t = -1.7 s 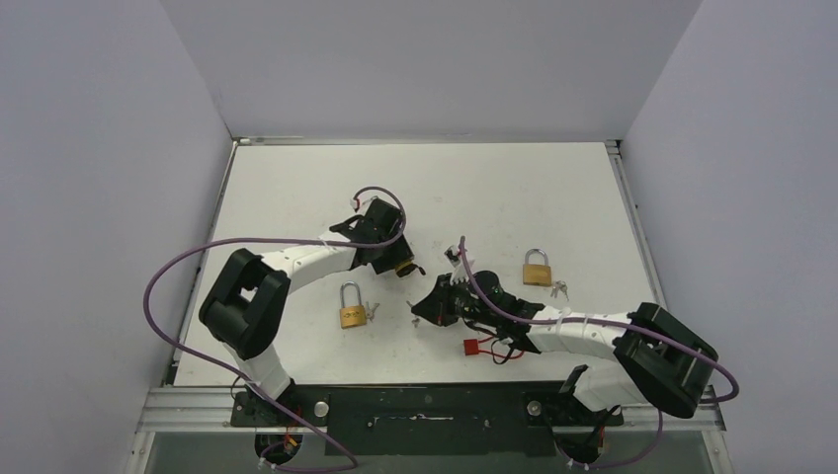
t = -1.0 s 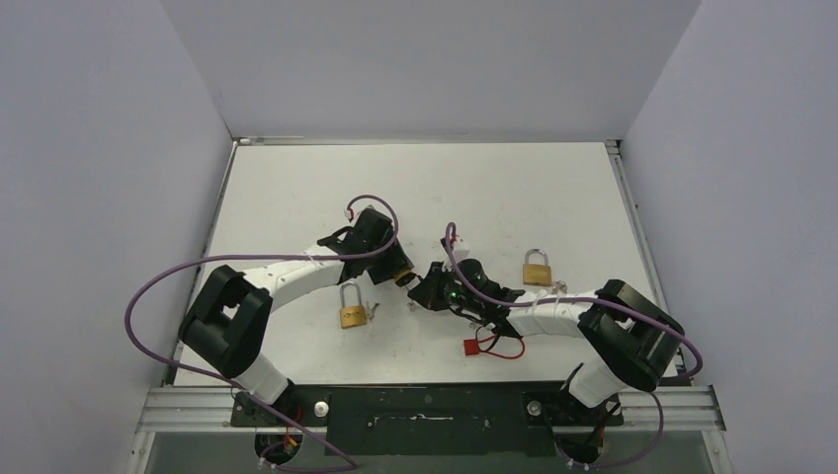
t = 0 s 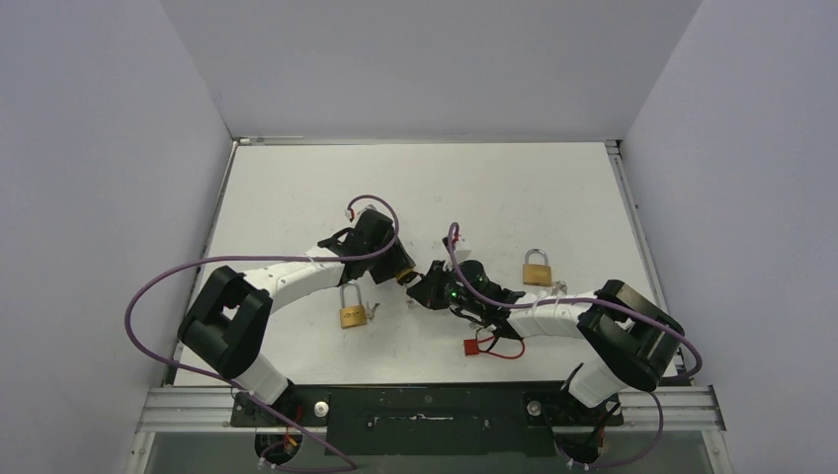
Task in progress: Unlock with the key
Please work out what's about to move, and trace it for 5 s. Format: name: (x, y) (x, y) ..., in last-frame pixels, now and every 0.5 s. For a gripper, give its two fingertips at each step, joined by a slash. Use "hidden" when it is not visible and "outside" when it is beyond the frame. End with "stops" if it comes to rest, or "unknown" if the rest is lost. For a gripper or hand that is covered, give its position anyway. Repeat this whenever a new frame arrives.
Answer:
black-headed key with spare on ring: (410, 295) (411, 293) (412, 292) (411, 291) (410, 290) (412, 289) (419, 292) (429, 301) (437, 309) stops
robot's right gripper: (409, 290)/(411, 290) (411, 289)/(414, 289) (413, 288)/(415, 288) (411, 287)/(413, 287) (410, 286)/(412, 286) (407, 284)/(410, 284) (414, 283)/(417, 283) (428, 296)/(430, 295) (437, 305)/(440, 304) stops

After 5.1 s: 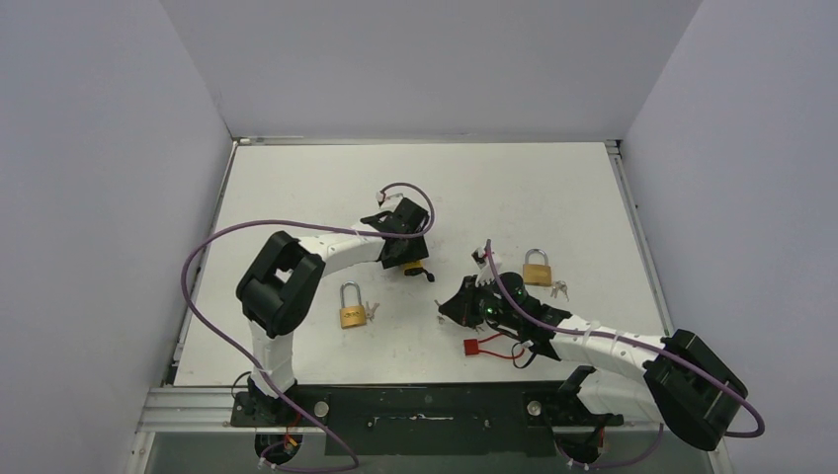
yellow padlock with black shackle: (412, 264) (411, 266) (411, 274) (414, 277) stops
robot's left gripper: (397, 263)/(419, 257) (400, 264)/(416, 261) (401, 271)/(418, 268) (409, 288)/(425, 282) (411, 286)/(427, 280) stops
robot's right gripper: (440, 309)/(442, 308) (439, 310)/(441, 309) (430, 309)/(432, 308) (422, 308)/(424, 307) (422, 301)/(424, 301) (426, 303)/(428, 303) (430, 306)/(433, 306) (429, 304)/(432, 304) (427, 302)/(429, 302) stops

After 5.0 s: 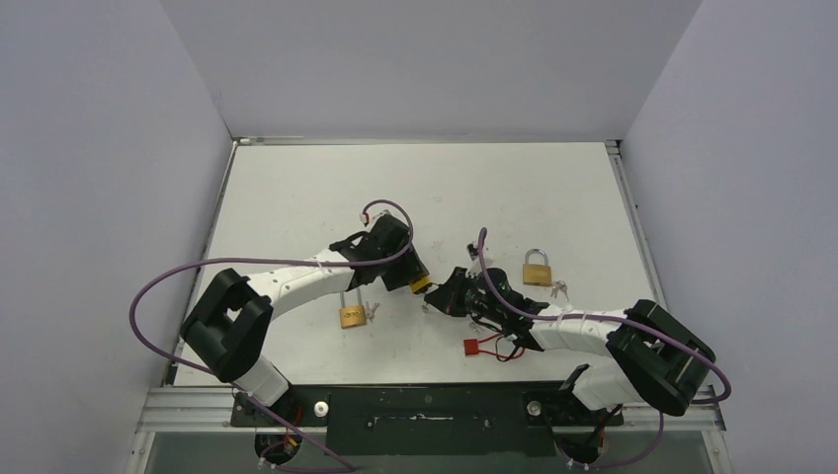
yellow padlock with black shackle: (418, 282) (421, 283) (423, 284) (422, 284) (411, 276) (407, 289) (410, 287) (410, 288) (409, 290) (410, 292) (417, 299)
robot's left gripper: (412, 282)/(427, 274) (414, 284)/(428, 276) (416, 285)/(430, 277) (412, 283)/(426, 274) (402, 276)/(416, 266) (398, 288)/(413, 281) (398, 289)/(416, 283) (394, 288)/(420, 283) (396, 292)/(420, 291) (400, 293)/(417, 291) (411, 301)/(427, 294)
robot's right gripper: (427, 296)/(429, 297) (430, 295)/(432, 295) (432, 296)/(435, 296) (433, 299)/(435, 298) (429, 301)/(431, 300) (431, 307)/(433, 306) (433, 309)/(434, 308) (434, 309)/(435, 308) (435, 309)/(437, 308) (433, 313)/(435, 312) (423, 314)/(425, 313)

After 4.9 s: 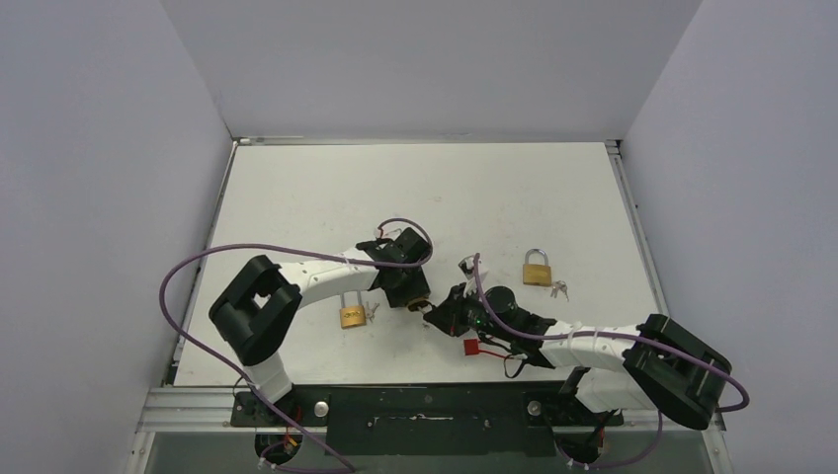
black-headed key with spare on ring: (426, 318) (427, 316) (428, 313) (429, 312) (431, 310) (429, 308) (426, 307) (423, 305) (421, 304) (419, 300) (421, 296)
robot's left gripper: (408, 302)/(424, 296) (416, 294)/(431, 286) (418, 293)/(433, 284) (415, 294)/(430, 285) (416, 294)/(430, 285) (417, 293)/(431, 284) (416, 294)/(430, 285) (413, 293)/(426, 283) stops
robot's right gripper: (425, 316)/(427, 315) (426, 311)/(428, 310) (431, 307)/(433, 307) (430, 307)/(432, 307) (431, 306)/(432, 306) (429, 304)/(431, 303) (429, 303)/(431, 303) (424, 300)/(426, 300) (421, 301)/(423, 301) (419, 297)/(421, 298) (420, 292)/(422, 292)

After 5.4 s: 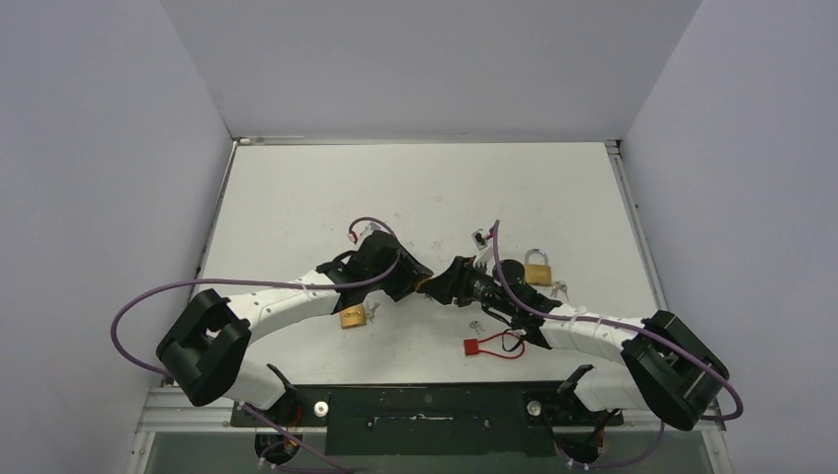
yellow padlock with black shackle: (419, 282) (417, 278) (415, 274) (415, 272) (415, 272) (413, 272) (411, 272) (408, 270) (408, 260) (417, 242) (423, 235)
black-headed key with spare on ring: (426, 291) (424, 289) (419, 290) (421, 289) (422, 286) (420, 284) (418, 283) (416, 281) (416, 271) (422, 259) (424, 257)
robot's left gripper: (418, 284)/(429, 273) (416, 282)/(427, 270) (413, 276)/(423, 263) (413, 275)/(423, 262) (414, 276)/(423, 262) (411, 278)/(420, 264) (409, 275)/(417, 261) (408, 274)/(417, 261) (406, 268)/(413, 254) (417, 244)/(425, 233) (418, 228)/(431, 226)
robot's right gripper: (422, 286)/(434, 284) (424, 284)/(437, 282) (423, 290)/(434, 288) (421, 286)/(432, 284) (424, 281)/(429, 281) (420, 279)/(422, 279) (417, 278)/(422, 278) (418, 277)/(420, 277) (411, 269)/(413, 269) (422, 252)/(422, 253) (437, 260)/(450, 260)

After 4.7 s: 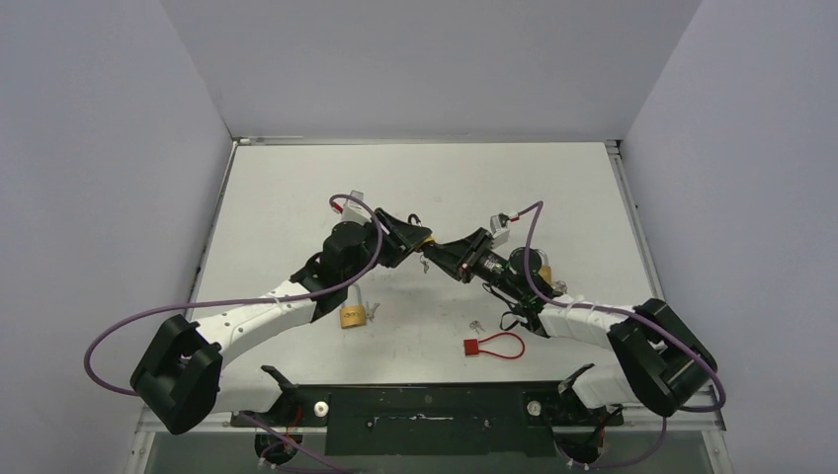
black-headed key with spare on ring: (426, 257) (424, 258) (423, 264) (425, 269) (424, 265) (420, 254) (417, 245) (415, 240) stops
robot's left gripper: (421, 241)/(429, 231) (415, 229)/(430, 231) (422, 239)/(432, 253) (430, 244)/(439, 260) (428, 245)/(437, 260) (415, 248)/(429, 254) (411, 231)/(426, 230) (402, 225)/(421, 223) (384, 219)/(413, 215) (367, 226)/(396, 224) (360, 249)/(389, 249)
robot's right gripper: (425, 249)/(426, 253) (446, 261)/(463, 258) (440, 227)/(465, 223) (430, 229)/(454, 224) (423, 230)/(437, 227) (440, 211)/(470, 208) (479, 238)/(510, 243) (481, 248)/(511, 256) (495, 252)/(527, 261) (548, 253)/(572, 265) (564, 281)/(577, 288)

